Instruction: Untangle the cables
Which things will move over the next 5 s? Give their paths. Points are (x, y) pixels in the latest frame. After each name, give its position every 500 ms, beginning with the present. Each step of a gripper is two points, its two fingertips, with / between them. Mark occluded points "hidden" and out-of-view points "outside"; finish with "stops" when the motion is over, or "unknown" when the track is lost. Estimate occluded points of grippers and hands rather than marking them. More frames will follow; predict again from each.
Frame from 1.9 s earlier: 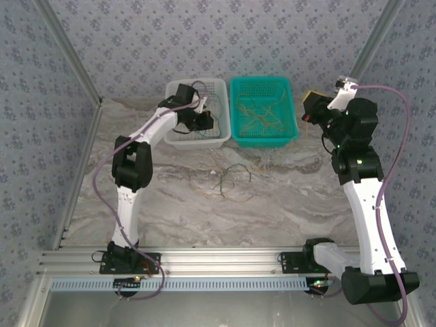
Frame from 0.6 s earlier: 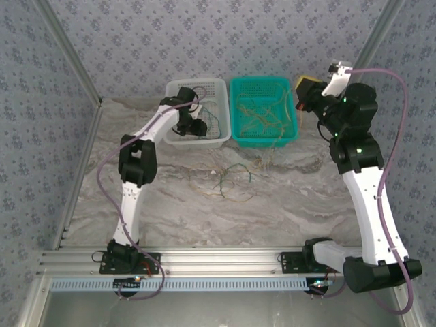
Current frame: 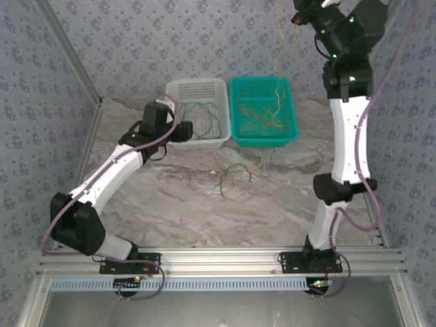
yellow cable: (281, 65) (265, 94) (261, 107) stops
robot's left gripper: (169, 126)/(188, 126) (157, 134)/(181, 134) (160, 139)/(184, 139) (174, 132)/(197, 133) (167, 139)/(191, 139) (193, 170)/(208, 173) (221, 170)/(234, 176) (222, 168)/(230, 173) (211, 161)/(220, 166) (197, 149)/(207, 152) (194, 142)/(205, 147)
robot's right gripper: outside (265, 49)/(265, 49) (259, 88)/(259, 88) (252, 109)/(260, 109) (245, 92)/(262, 91) (257, 151)/(271, 151) (256, 161)/(267, 163) (250, 163)/(258, 165) (243, 166)/(247, 167) (241, 159)/(241, 159) (228, 146)/(228, 146)

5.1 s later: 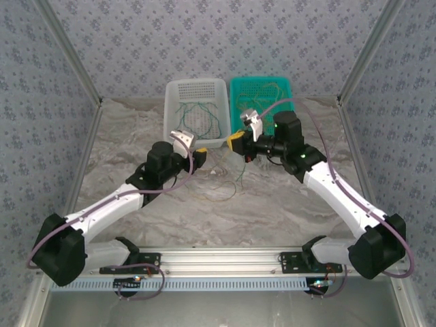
green cable: (237, 170) (230, 165) (230, 142) (235, 140) stops
yellow cable: (218, 181) (221, 178) (223, 171) (226, 163) (228, 159) stops
robot's left gripper: (194, 143)/(205, 149) (194, 147)/(206, 154) (187, 149)/(203, 156) (179, 148)/(195, 155) (194, 158)/(208, 169) (212, 152)/(221, 161) (220, 146)/(229, 155) (228, 148)/(238, 160) (232, 151)/(240, 161) (235, 155)/(235, 156) (230, 155)/(230, 156)
robot's right gripper: (227, 141)/(228, 141) (223, 134)/(223, 134) (227, 112)/(227, 112) (229, 105)/(230, 105) (235, 101)/(235, 101) (234, 100)/(234, 100) (234, 100)/(234, 100) (233, 99)/(233, 99) (231, 99)/(231, 99) (230, 101)/(230, 101) (235, 107)/(238, 107)

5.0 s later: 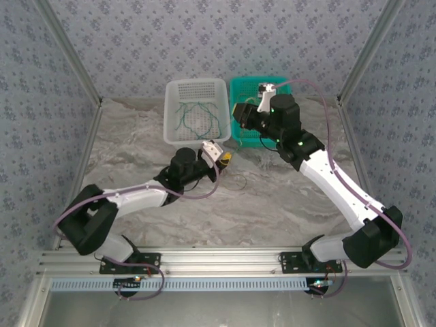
green cable: (232, 138) (227, 152) (220, 148) (219, 143) (211, 134) (205, 131) (215, 147) (226, 163) (224, 165) (228, 162) (234, 158)
yellow cable: (229, 160) (227, 168) (225, 165) (225, 161) (224, 164) (224, 168) (225, 172) (227, 176) (226, 177) (226, 175) (226, 173)
robot's left gripper: (230, 155)/(230, 156) (215, 168)/(215, 169) (203, 169)/(204, 170) (203, 170)/(203, 170) (201, 158)/(201, 158) (202, 146)/(202, 146) (217, 161)/(217, 161) (208, 180)/(208, 181) (210, 180)/(211, 181) stops
robot's right gripper: (235, 107)/(238, 108) (238, 138)/(255, 137) (252, 143)/(271, 144) (230, 179)/(241, 159) (223, 170)/(233, 155) (227, 151)/(237, 144) (224, 137)/(234, 130) (226, 142)/(235, 135) (203, 162)/(212, 157) (203, 151)/(203, 151) (204, 134)/(211, 130)

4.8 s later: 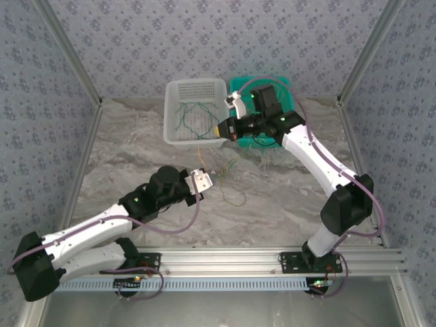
green cable: (235, 157) (233, 159) (230, 161) (230, 158) (235, 151) (228, 137) (211, 123) (195, 112) (178, 101) (186, 109) (195, 117)
yellow cable: (225, 172) (226, 174) (227, 175) (229, 171) (236, 162) (246, 158) (255, 159) (260, 166) (265, 173) (260, 177) (251, 185)
robot's left gripper: (211, 179)/(211, 179) (211, 178)/(211, 178) (210, 177)/(211, 178) (212, 177)/(212, 178) (215, 178)/(215, 179) (191, 164)/(191, 165) (155, 137)/(156, 137) (150, 124)/(151, 125) (169, 122)/(170, 122) (181, 128)/(181, 128) (176, 126)/(191, 127)
robot's right gripper: (215, 131)/(215, 131) (195, 154)/(205, 149) (202, 168)/(202, 168) (219, 138)/(219, 138) (241, 116)/(241, 115) (272, 110)/(272, 110) (299, 110)/(299, 110) (310, 110)/(311, 111) (285, 116)/(285, 116) (274, 117)/(274, 117) (228, 153)/(228, 152)

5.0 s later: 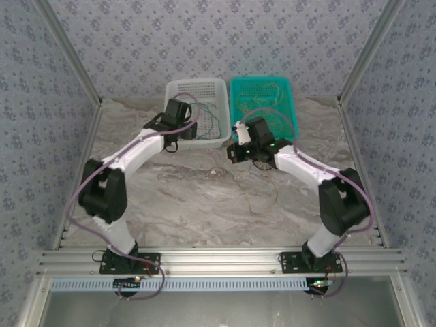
yellow cable: (251, 185) (248, 186) (247, 187) (247, 187) (247, 187) (241, 186) (234, 186) (232, 148) (230, 110) (242, 114) (253, 117)
robot's left gripper: (175, 126)/(191, 127) (157, 144)/(174, 144) (157, 147)/(174, 147) (159, 148)/(175, 149) (159, 148)/(176, 148) (160, 147)/(176, 147) (160, 147)/(176, 147) (154, 149)/(171, 148) (152, 146)/(169, 145) (156, 145)/(173, 146) (160, 147)/(177, 148)
robot's right gripper: (228, 153)/(228, 153) (215, 178)/(224, 175) (217, 173)/(237, 165) (228, 188)/(250, 183) (221, 186)/(243, 181) (209, 181)/(224, 176) (215, 176)/(215, 175) (213, 160)/(213, 160) (232, 93)/(232, 93) (268, 67)/(268, 66) (269, 97)/(269, 97)

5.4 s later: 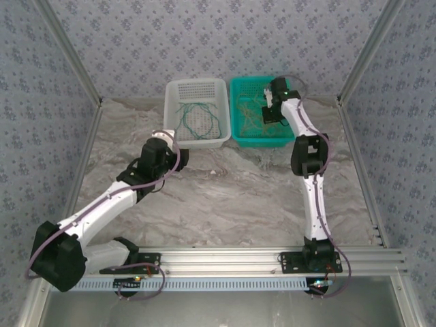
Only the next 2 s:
robot's left gripper: (168, 148)/(184, 150) (167, 146)/(183, 148) (156, 141)/(175, 142) (117, 159)/(142, 153) (120, 167)/(144, 164)
robot's right gripper: (269, 119)/(270, 119) (262, 116)/(270, 115) (256, 93)/(276, 89) (286, 150)/(311, 150) (293, 159)/(317, 161)

